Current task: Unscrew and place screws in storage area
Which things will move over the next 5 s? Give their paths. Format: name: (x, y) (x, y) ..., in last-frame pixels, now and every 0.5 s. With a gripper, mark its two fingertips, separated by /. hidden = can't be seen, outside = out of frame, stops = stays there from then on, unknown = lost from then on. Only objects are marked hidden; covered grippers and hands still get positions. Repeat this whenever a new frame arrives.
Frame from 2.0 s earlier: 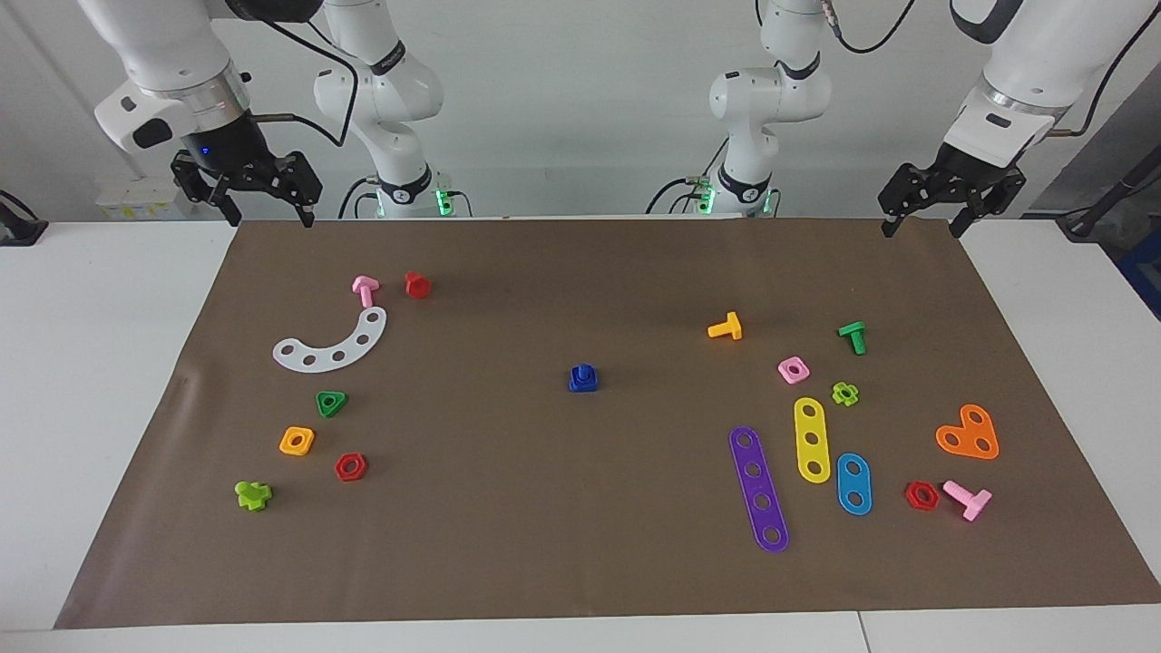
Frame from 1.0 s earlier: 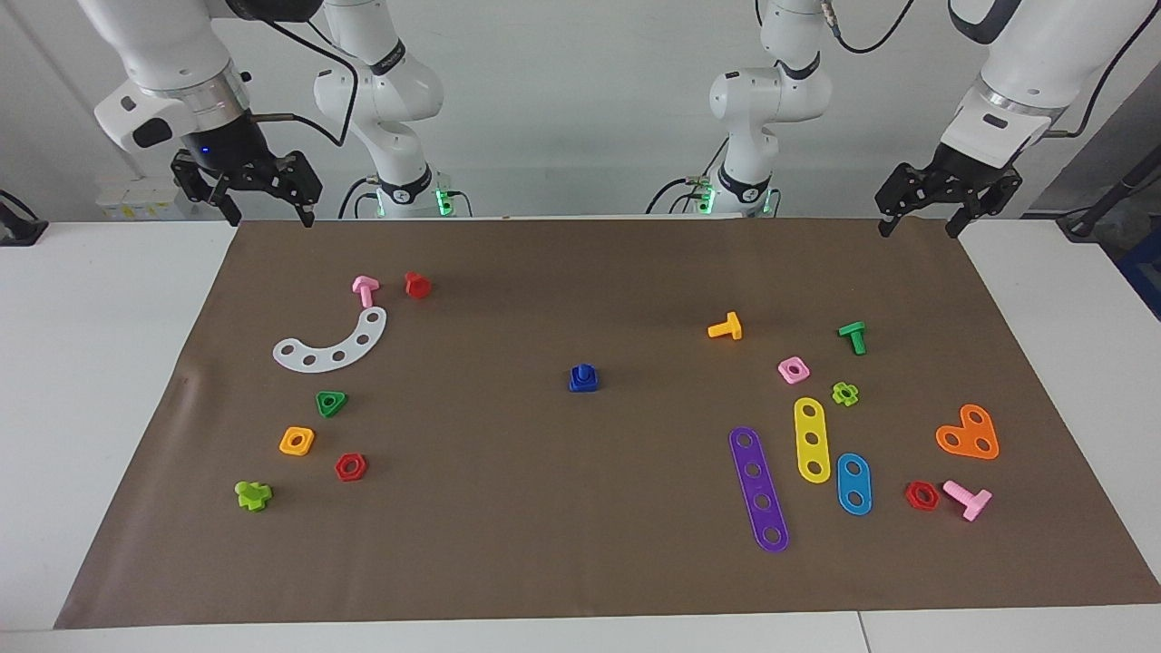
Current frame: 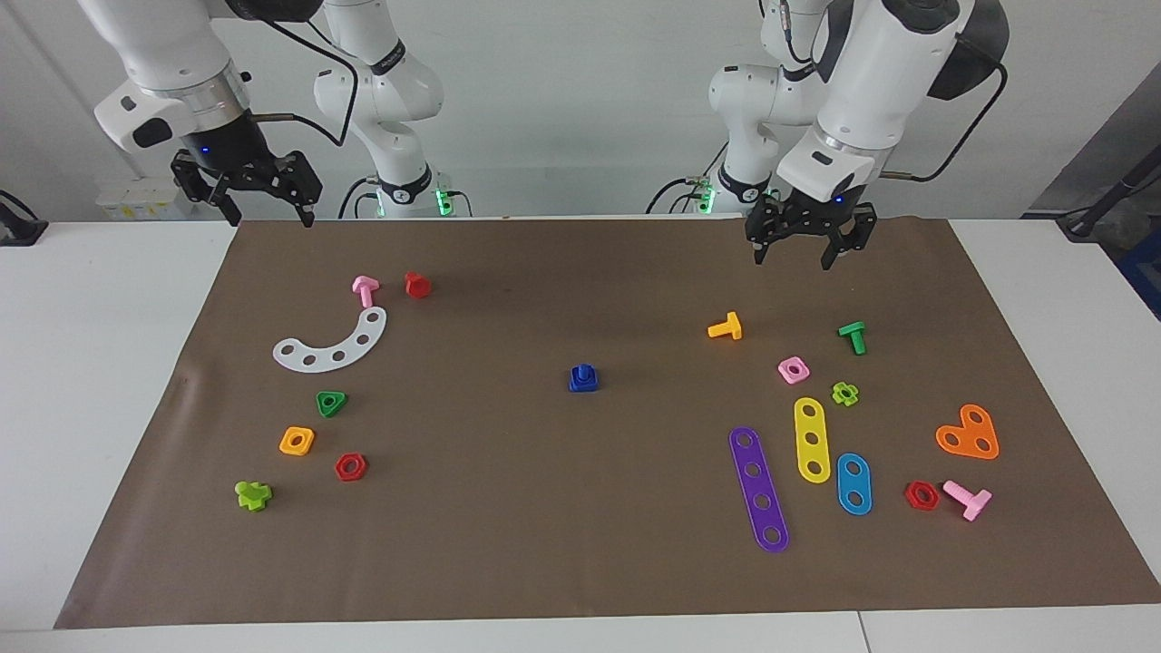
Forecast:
blue square nut: (582, 375) (582, 375) (582, 375) (582, 375) (582, 375) (582, 375) (582, 375) (584, 375) (586, 374) (591, 365) (608, 359)
robot's left gripper: (764, 259)/(827, 264) (682, 291)/(740, 293) (617, 331)/(672, 332) (574, 365)/(625, 364) (562, 379)/(608, 376) (564, 379)/(607, 376) (569, 380)/(604, 377) (570, 384)/(601, 382) (573, 386)/(597, 384) (576, 374)/(600, 372) (605, 364)/(630, 360)

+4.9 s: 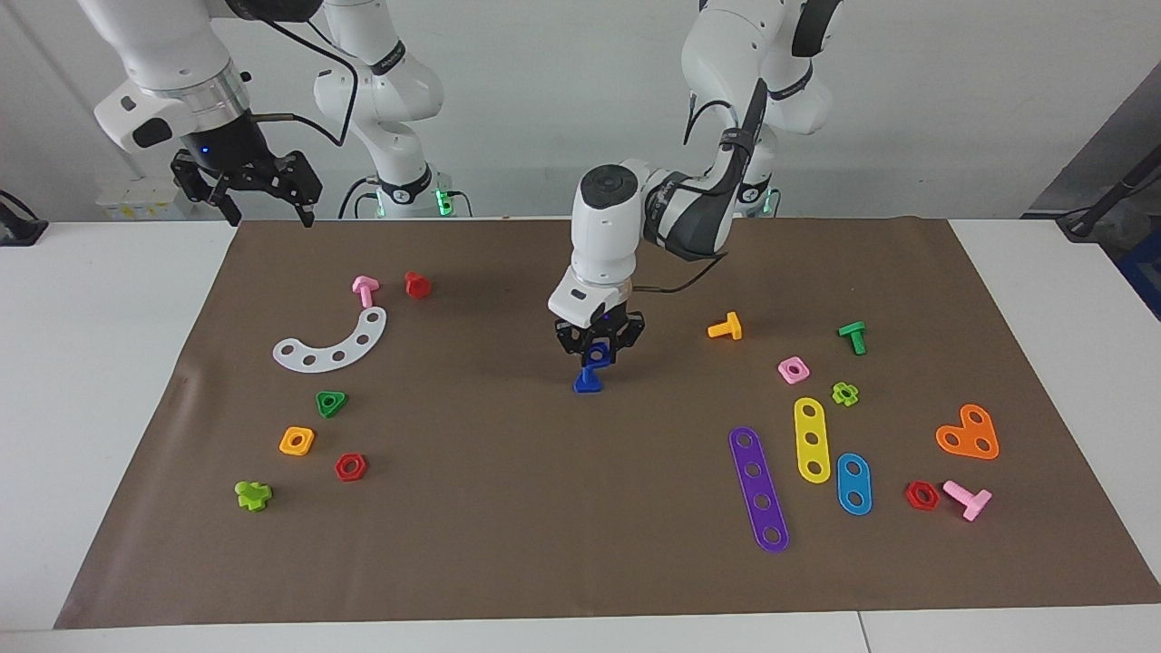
blue square nut: (597, 355) (686, 386) (747, 393) stops
robot's left gripper: (597, 363)/(622, 360) (671, 392)/(696, 389) (735, 400)/(760, 399) (738, 396)/(762, 396) (734, 387)/(784, 388) (801, 342)/(859, 344) (876, 277)/(942, 278) (878, 242)/(945, 243) (869, 229)/(934, 231) stops
robot's right gripper: (238, 220)/(306, 222) (238, 220)/(306, 222) (235, 216)/(303, 218) (325, 256)/(393, 254) (479, 306)/(539, 306) (546, 351)/(601, 349) (568, 377)/(617, 374) (575, 377)/(614, 373) (578, 375)/(606, 373) (578, 376)/(605, 373) (582, 377)/(597, 376)

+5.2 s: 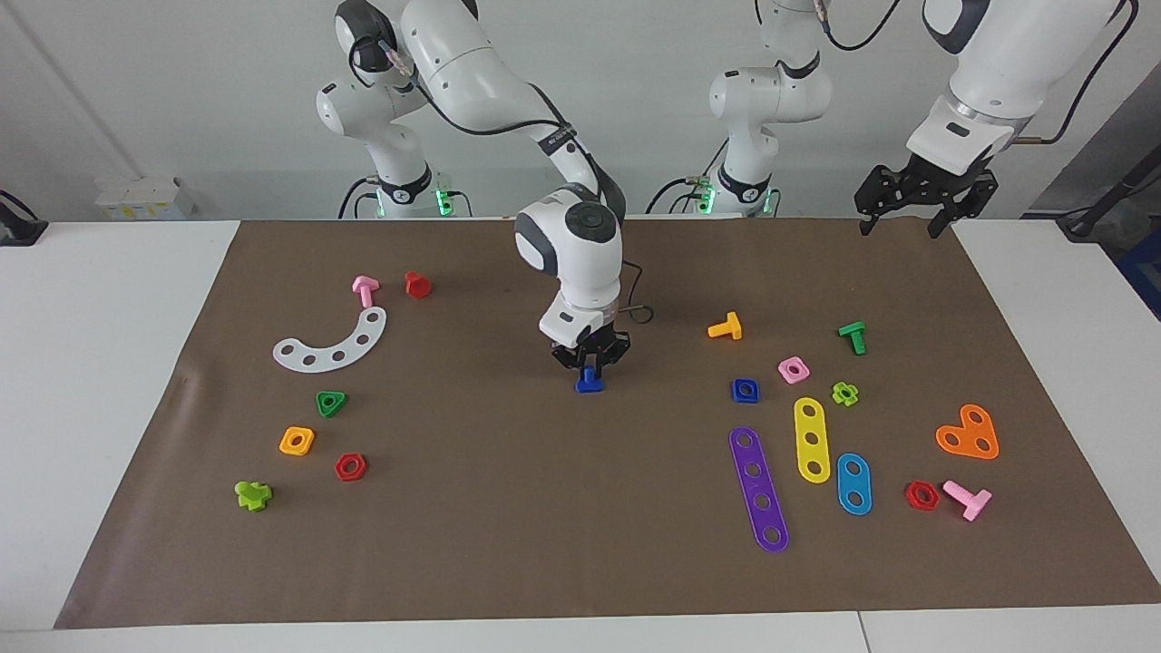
blue triangle-head screw: (590, 381) (565, 377) (452, 391) (383, 403) (362, 404) (374, 400) stops
robot's right gripper: (583, 378)/(592, 378) (561, 373)/(571, 372) (445, 384)/(457, 384) (358, 397)/(369, 396) (364, 398)/(374, 397) (367, 394)/(378, 393) (358, 394)/(388, 391) (317, 380)/(373, 379) (234, 292)/(295, 297) (209, 222)/(274, 228) (226, 227)/(293, 231)

